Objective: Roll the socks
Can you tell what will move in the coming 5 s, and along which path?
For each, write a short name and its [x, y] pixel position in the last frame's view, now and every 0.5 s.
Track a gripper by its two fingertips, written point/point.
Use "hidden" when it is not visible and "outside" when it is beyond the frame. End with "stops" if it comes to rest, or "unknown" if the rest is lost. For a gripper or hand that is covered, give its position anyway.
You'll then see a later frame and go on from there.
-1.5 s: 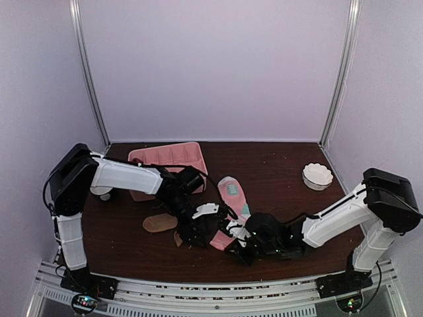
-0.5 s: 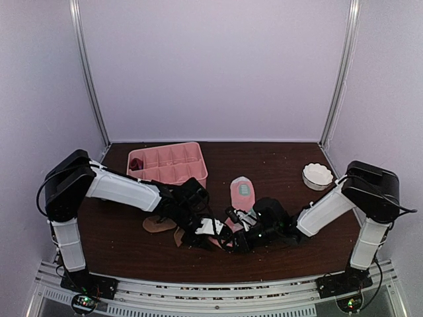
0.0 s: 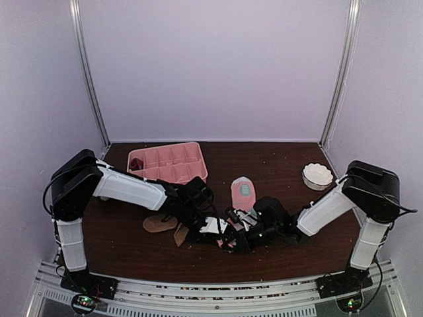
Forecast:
pink sock with teal patches: [239, 214] [235, 217] [231, 221] [231, 222] [231, 221] [231, 222] [237, 221] [241, 219] [242, 219] [240, 219] [233, 219]
robot's left gripper: [219, 241]/[218, 244] [215, 247]/[215, 247] [213, 253]/[213, 254] [219, 254]/[218, 255] [218, 254]/[218, 255] [218, 254]/[218, 255] [213, 239]/[212, 253] [213, 238]/[203, 258] [230, 232]/[221, 251] [231, 239]/[224, 252] [224, 243]/[216, 258]
robot's right gripper: [223, 248]/[225, 247] [234, 250]/[249, 238] [259, 228]/[281, 218] [239, 268]/[248, 250] [225, 260]/[229, 251] [228, 255]/[228, 253] [225, 255]/[225, 254] [231, 251]/[232, 251] [235, 254]/[235, 253] stops

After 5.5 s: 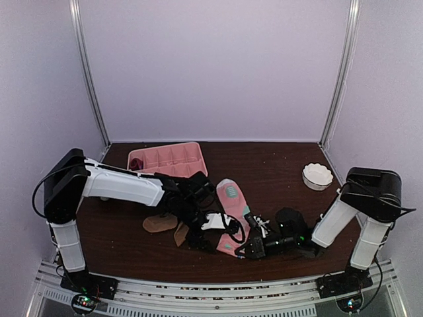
robot's left gripper: [223, 234]/[215, 254] [222, 245]/[215, 261] [225, 246]/[223, 251] [227, 248]/[226, 249] [225, 250]/[225, 251] [225, 250]/[225, 250] [225, 251]/[225, 251] [220, 253]/[220, 253] [214, 249]/[212, 255] [204, 234]/[199, 251] [206, 232]/[197, 251]
robot's right gripper: [236, 254]/[237, 253] [233, 254]/[234, 254] [233, 254]/[234, 254] [236, 254]/[240, 253] [247, 266]/[254, 256] [232, 269]/[234, 256] [236, 261]/[236, 252] [230, 256]/[230, 254] [222, 259]/[222, 259] [218, 259]/[218, 259] [224, 256]/[224, 256]

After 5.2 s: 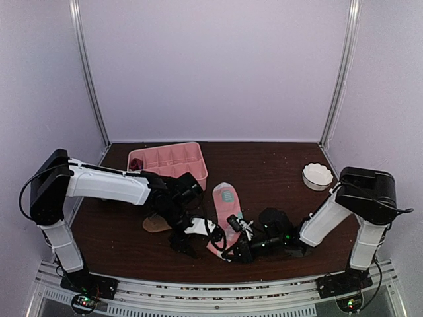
robot's left gripper: [208, 239]/[197, 258] [215, 243]/[209, 255] [217, 242]/[207, 261] [214, 248]/[206, 261] [216, 248]/[209, 260] [218, 247]/[215, 253] [219, 245]/[218, 248] [216, 244]/[216, 247] [216, 249]/[216, 251] stops
robot's right gripper: [224, 256]/[224, 256] [222, 255]/[222, 255] [221, 256]/[221, 256] [222, 256]/[222, 256] [222, 256]/[222, 256] [224, 256]/[224, 256] [225, 251]/[230, 250] [242, 245]/[260, 237] [250, 248]/[264, 234] [220, 262]/[224, 249] [220, 254]/[220, 253]

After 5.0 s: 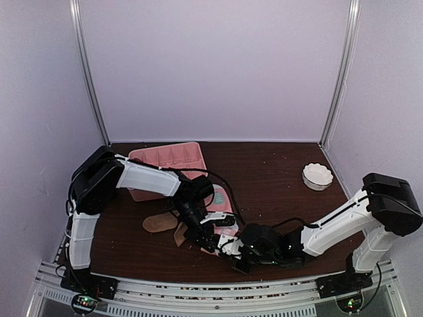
robot's left gripper: [214, 249]/[212, 251] [214, 249]/[212, 252] [211, 243]/[207, 253] [200, 228]/[197, 243] [207, 245]/[198, 261] [209, 240]/[204, 252] [213, 242]/[210, 248] [216, 244]/[215, 246] [213, 248]/[213, 249] [212, 250]/[212, 251] [211, 251]/[210, 252]
robot's right gripper: [220, 254]/[220, 253] [219, 254]/[220, 251] [216, 251]/[216, 251] [210, 258]/[210, 258] [219, 252]/[219, 252] [219, 252]/[219, 252] [221, 251]/[222, 251] [227, 247]/[235, 246] [256, 229]/[275, 222] [248, 253]/[261, 237] [219, 262]/[222, 251]

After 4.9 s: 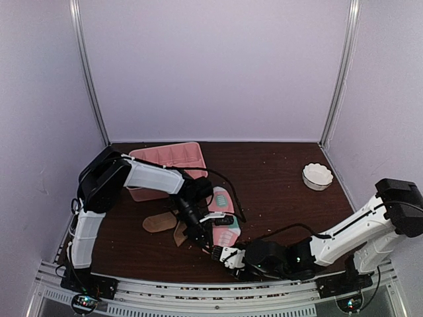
pink sock with teal patches: [223, 223] [223, 223] [222, 223] [216, 222] [211, 221] [206, 224] [209, 225] [215, 224] [220, 222] stops
robot's left gripper: [211, 251]/[211, 252] [210, 252]/[210, 252] [210, 251]/[209, 252] [209, 248]/[206, 252] [204, 238]/[198, 251] [205, 230]/[200, 246] [205, 220]/[200, 237] [203, 229]/[196, 246] [208, 244]/[200, 257] [209, 243]/[203, 255] [209, 235]/[203, 250]
robot's right gripper: [221, 264]/[225, 251] [220, 260]/[222, 252] [220, 257]/[222, 249] [217, 254]/[219, 248] [212, 253]/[213, 250] [209, 259]/[209, 257] [210, 257]/[211, 256] [217, 253]/[218, 253] stops

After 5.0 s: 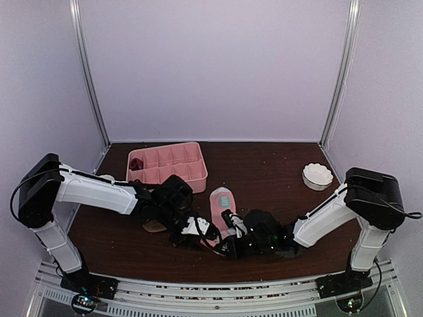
robot's left gripper: [209, 235]/[203, 250] [213, 238]/[209, 247] [209, 236]/[202, 252] [212, 242]/[206, 252] [214, 240]/[209, 249] [216, 243]/[214, 246] [213, 243]/[212, 245] [214, 247]/[213, 249] [215, 250]/[214, 251] stops
robot's right gripper: [219, 251]/[220, 251] [219, 251]/[220, 251] [220, 251]/[220, 251] [220, 251]/[220, 251] [220, 251]/[220, 251] [226, 249]/[229, 248] [251, 238]/[257, 237] [264, 225]/[284, 221] [235, 258]/[248, 239] [221, 260]/[225, 245] [223, 254]/[225, 247]

